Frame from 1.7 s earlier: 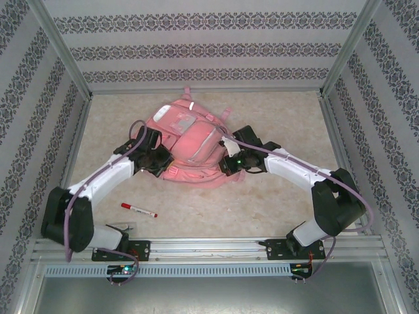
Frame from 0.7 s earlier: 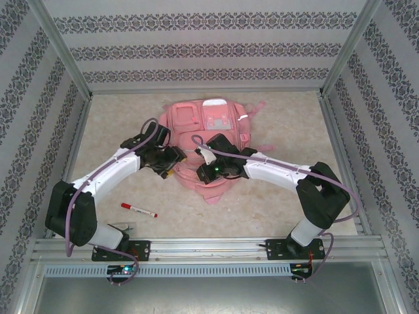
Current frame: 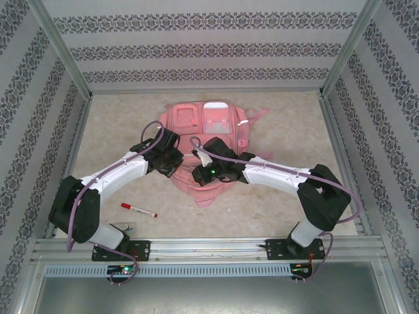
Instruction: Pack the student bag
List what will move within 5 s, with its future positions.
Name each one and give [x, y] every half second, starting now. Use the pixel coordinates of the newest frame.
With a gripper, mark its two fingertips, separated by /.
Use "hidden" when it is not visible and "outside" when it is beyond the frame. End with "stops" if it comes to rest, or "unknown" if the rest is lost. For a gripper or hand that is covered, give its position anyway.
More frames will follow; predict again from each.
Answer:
robot's left gripper: [179, 164]/[179, 163] [176, 160]/[176, 160] [164, 155]/[164, 155] [159, 137]/[168, 130] [157, 158]/[168, 147] [173, 161]/[174, 159] [170, 157]/[170, 157] [172, 158]/[174, 156] [197, 168]/[204, 163] [185, 146]/[198, 147] [172, 148]/[186, 143]
robot's right gripper: [193, 177]/[193, 177] [212, 177]/[212, 177] [226, 167]/[226, 167] [213, 169]/[213, 169] [199, 169]/[199, 169] [194, 172]/[194, 172] [216, 170]/[216, 170] [231, 163]/[236, 163] [256, 148]/[265, 149] [234, 160]/[241, 154] [235, 167]/[236, 157]

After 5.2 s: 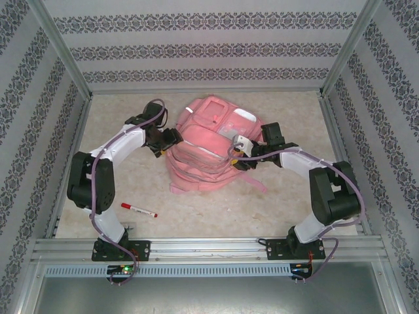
robot's left gripper: [167, 152]/[180, 143] [176, 158]/[187, 150] [177, 164]/[187, 155] [182, 169]/[191, 160] [191, 175]/[201, 166] [192, 172]/[201, 163] [194, 164]/[194, 164] [197, 158]/[197, 158] stops
robot's right gripper: [232, 162]/[235, 152] [228, 165]/[230, 155] [228, 168]/[228, 163] [228, 175]/[228, 169] [229, 171]/[229, 169] [227, 167]/[227, 167] [230, 172]/[232, 165] [231, 171]/[233, 164] [230, 167]/[230, 167] [230, 174]/[232, 169] [233, 173]/[236, 162]

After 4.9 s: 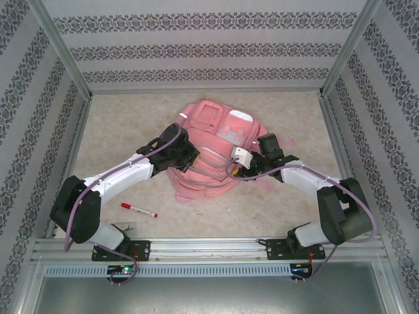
robot's left gripper: [198, 156]/[198, 156] [199, 156]/[199, 156] [198, 158]/[198, 158] [199, 159]/[199, 159] [202, 163]/[202, 163] [202, 164]/[203, 164] [204, 166]/[205, 163] [202, 171]/[208, 174] [211, 168]/[216, 175] [213, 168]/[213, 168] [210, 175]/[212, 179]
robot's right gripper: [233, 172]/[236, 162] [232, 175]/[233, 169] [231, 171]/[231, 171] [214, 179]/[214, 179] [206, 190]/[209, 180] [221, 182]/[221, 169] [222, 173]/[222, 172] [221, 168]/[221, 168] stops

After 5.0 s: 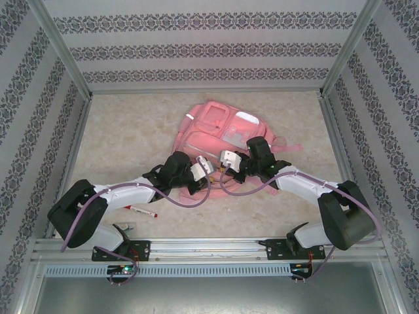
pink backpack: [222, 149] [222, 149] [222, 149] [222, 149] [222, 149] [223, 148] [224, 148] [225, 150] [226, 153] [227, 157] [227, 160]
robot's left gripper: [210, 175]/[212, 179] [211, 173]/[212, 176] [210, 168]/[213, 173] [210, 164]/[213, 169] [209, 166]/[214, 173] [214, 167]/[214, 167] [208, 167]/[208, 167] [188, 163]/[188, 163] [199, 170]/[199, 170] [190, 170]/[190, 170] [190, 167]/[190, 167]

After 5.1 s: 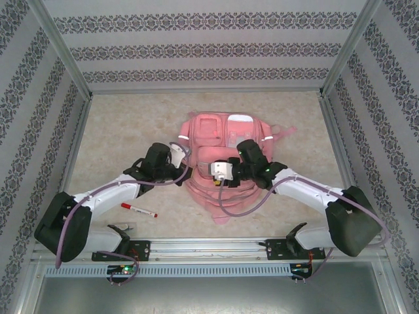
white marker with red cap: [139, 210] [139, 210] [139, 210] [139, 210] [139, 210] [139, 210] [139, 210] [139, 210] [139, 210] [142, 206] [154, 187]
robot's left gripper: [193, 170]/[193, 170] [190, 169]/[190, 169] [197, 173]/[203, 185] [204, 172]/[206, 180] [206, 175]/[206, 175] [201, 165]/[203, 169] [161, 134]/[177, 136] [128, 197]/[144, 187] [127, 218]/[139, 207] [137, 210]/[141, 207] [154, 177]/[156, 175]
robot's right gripper: [213, 179]/[213, 169] [209, 174]/[209, 173] [212, 174]/[212, 173] [213, 176]/[212, 174] [214, 178]/[213, 176] [214, 177]/[213, 171] [209, 159]/[224, 139] [181, 198]/[186, 177] [184, 186]/[192, 164] [184, 187]/[193, 166] [172, 176]/[183, 169]

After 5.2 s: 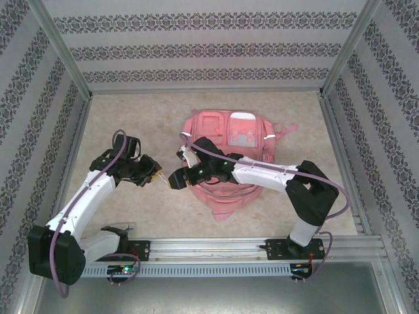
white marker with red cap: [160, 175] [166, 173] [208, 158] [250, 144] [268, 139] [246, 156] [230, 173] hidden hidden hidden hidden
robot's left gripper: [158, 173]/[160, 171] [165, 173]/[170, 167] [177, 145]/[189, 149] [215, 163]/[216, 181] [217, 165]/[217, 165] [216, 152]/[216, 153] [217, 154]/[217, 155] [218, 153]/[218, 153] [216, 157]/[216, 157] [202, 160]/[207, 167] [144, 180]/[162, 174]
robot's right gripper: [170, 184]/[180, 181] [166, 183]/[168, 183] [220, 148]/[221, 149] [264, 139]/[266, 140] [267, 143]/[269, 144] [243, 168]/[245, 166] [233, 169]/[234, 166] [233, 164]/[237, 153] [232, 181]/[236, 167] [230, 193]/[232, 176] [222, 193]/[222, 176]

